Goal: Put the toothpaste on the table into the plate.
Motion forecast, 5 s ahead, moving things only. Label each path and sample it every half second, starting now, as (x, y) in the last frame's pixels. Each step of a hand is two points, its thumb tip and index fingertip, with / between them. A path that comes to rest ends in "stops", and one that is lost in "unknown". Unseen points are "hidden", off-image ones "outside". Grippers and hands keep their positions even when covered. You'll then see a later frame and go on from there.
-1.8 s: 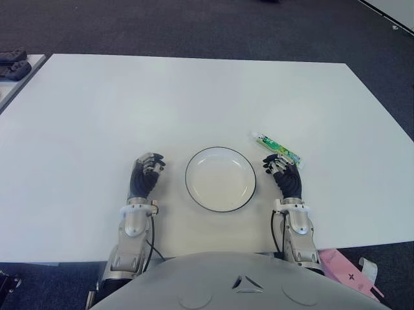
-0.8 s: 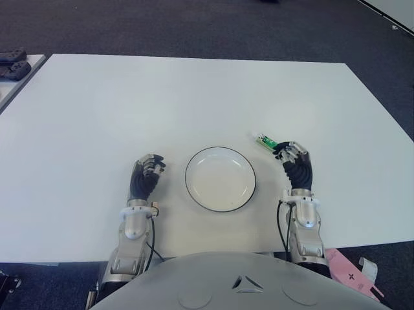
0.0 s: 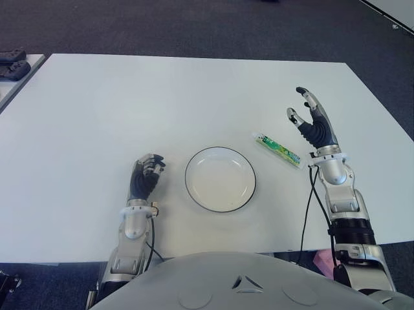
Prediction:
left robot hand: (159, 166)/(163, 158) (159, 166)/(163, 159) (158, 167)/(162, 160) (157, 168)/(161, 160) (156, 168)/(160, 161) (154, 169)/(158, 162) (152, 171)/(156, 164) stops
right robot hand: (289, 110)/(297, 89) (275, 110)/(278, 96) (261, 130)/(261, 119) (257, 139)/(256, 126) (256, 144)/(255, 131) (256, 149)/(256, 135) (256, 152)/(259, 136) (257, 153)/(265, 135) (258, 153)/(267, 133) (258, 153)/(267, 133) (260, 154)/(268, 136)

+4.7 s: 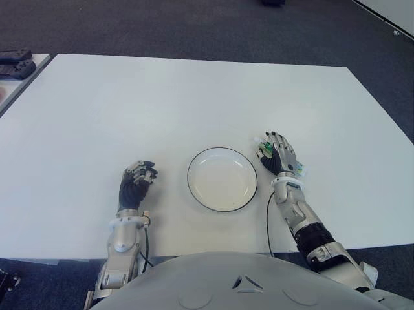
green toothpaste tube: (279, 154) (281, 155) (280, 155) (279, 154) (281, 155) (284, 156) (287, 156) (288, 154) (289, 154) (289, 155) (285, 153)
left robot hand: (150, 172)/(155, 165) (150, 172)/(155, 165) (149, 172)/(154, 164) (148, 172)/(153, 164) (146, 172)/(151, 164) (144, 173)/(149, 165) (143, 174)/(148, 165) stops
right robot hand: (258, 152)/(267, 133) (261, 156)/(270, 138) (264, 156)/(274, 139) (267, 159)/(275, 143) (273, 158)/(279, 144) (279, 158)/(283, 146) (283, 157)/(286, 147) (286, 156)/(289, 147) (287, 156)/(290, 147) (286, 157)/(289, 147) (283, 155)/(287, 146)

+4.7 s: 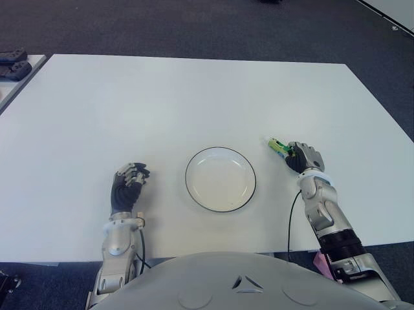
green toothpaste tube: (289, 155) (283, 151) (278, 148) (275, 143) (266, 140) (252, 146) (235, 156) (224, 162) (219, 178) (217, 185) (216, 185)
right robot hand: (286, 157)/(289, 147) (282, 153)/(285, 145) (278, 150)/(283, 143) (275, 147)/(280, 139) (268, 146)/(271, 135) (255, 152)/(255, 138) (241, 161)/(237, 147) (234, 168)/(227, 154) (229, 181)/(221, 168) (226, 188)/(218, 176) (222, 194)/(214, 174)

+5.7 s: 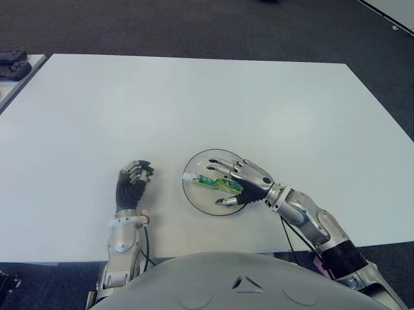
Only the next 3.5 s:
right robot hand: (216, 203)/(207, 168) (223, 195)/(216, 151) (232, 177)/(234, 129) (245, 164)/(248, 128) (259, 153)/(261, 132) (270, 149)/(271, 140) (270, 152)/(273, 147) (279, 157)/(274, 152)

